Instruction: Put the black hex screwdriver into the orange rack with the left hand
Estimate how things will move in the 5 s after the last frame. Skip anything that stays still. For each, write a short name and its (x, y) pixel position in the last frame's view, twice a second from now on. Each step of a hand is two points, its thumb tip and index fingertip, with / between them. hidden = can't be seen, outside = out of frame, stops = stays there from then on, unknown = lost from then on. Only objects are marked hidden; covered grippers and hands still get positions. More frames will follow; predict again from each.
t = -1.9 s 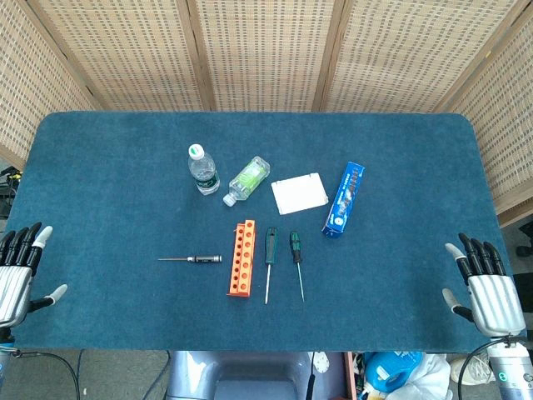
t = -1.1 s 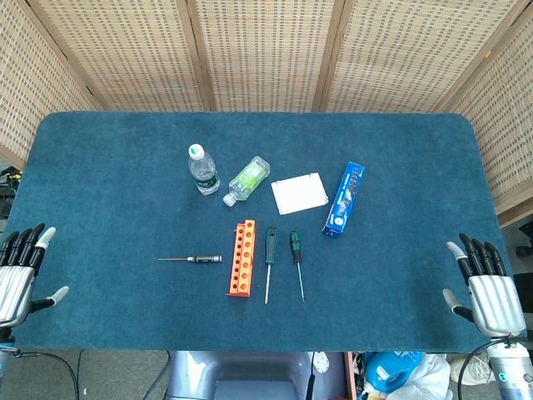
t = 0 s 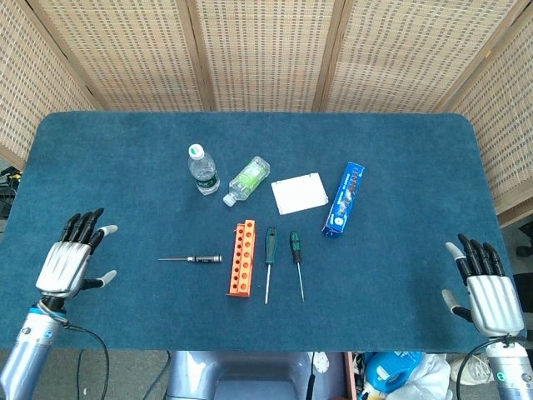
black hex screwdriver: (192, 259) (192, 259) (192, 259) (192, 259) (192, 259) (192, 259) (192, 257) (193, 255) (200, 245) (212, 238) (234, 234)
left robot hand: (115, 273)/(117, 227) (166, 268)/(172, 239) (192, 271)/(197, 246) (209, 268)/(212, 249) (214, 265)/(217, 249) (217, 265)/(220, 251) (219, 263)/(220, 253) (219, 260)/(221, 252) (216, 249)/(217, 239) (217, 240)/(215, 228) (237, 237)/(234, 225)
right robot hand: (444, 291)/(447, 243) (446, 290)/(450, 242) (449, 289)/(454, 241) (453, 288)/(459, 240) (454, 288)/(461, 239) (453, 288)/(461, 239) stops

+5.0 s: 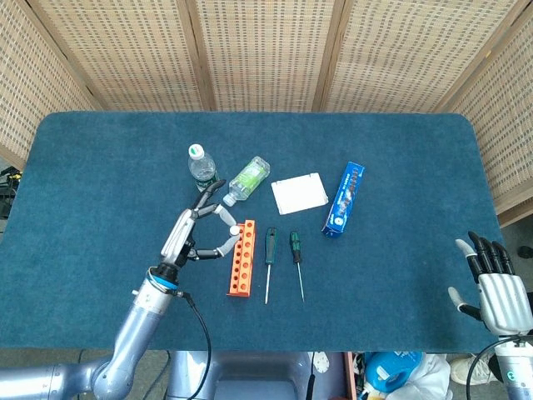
black hex screwdriver: (234, 234) (249, 239) (250, 240) (252, 243) (251, 245) (250, 248) (250, 251) (249, 250) stops
left robot hand: (237, 237)/(234, 225) (253, 243)/(250, 231) (254, 243)/(251, 232) (257, 246)/(254, 234) (256, 248)/(253, 237) (254, 251)/(251, 240) (254, 254)/(251, 242) (253, 253)/(250, 242) (251, 253)/(248, 242) (247, 253)/(243, 242) (250, 264)/(248, 226)

